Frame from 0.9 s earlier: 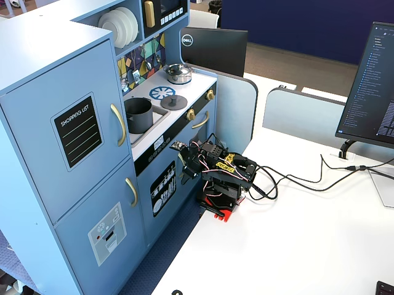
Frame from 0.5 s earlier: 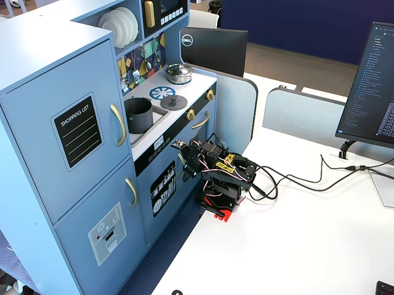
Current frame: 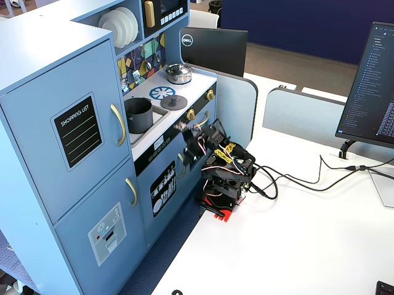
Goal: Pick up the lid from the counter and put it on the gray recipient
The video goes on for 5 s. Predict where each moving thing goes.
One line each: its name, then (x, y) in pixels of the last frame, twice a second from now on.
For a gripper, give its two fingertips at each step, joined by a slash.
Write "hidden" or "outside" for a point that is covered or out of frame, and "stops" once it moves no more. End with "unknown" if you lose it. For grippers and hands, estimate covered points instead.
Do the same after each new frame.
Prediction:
gray round lid: (174, 102) (174, 102) (174, 102) (174, 102) (174, 102) (174, 102) (173, 96) (160, 91) (141, 92) (137, 102) (137, 105)
black robot gripper: (183, 172)/(186, 170) (175, 103)/(180, 101) (170, 100)/(183, 97) (167, 100)/(182, 96) (167, 100)/(178, 98) (169, 99)/(176, 97) (169, 93)/(175, 91) (156, 88)/(160, 86) (137, 90)/(140, 87) (132, 101)/(135, 97) (131, 104)/(134, 100)

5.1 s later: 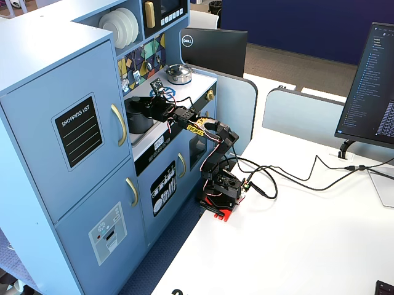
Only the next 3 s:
black robot gripper: (130, 104)/(134, 101) (130, 105)/(135, 100) (135, 110)/(146, 100) (156, 126)/(166, 119) (175, 159)/(180, 155) (180, 181)/(182, 179) (182, 183)/(184, 182)

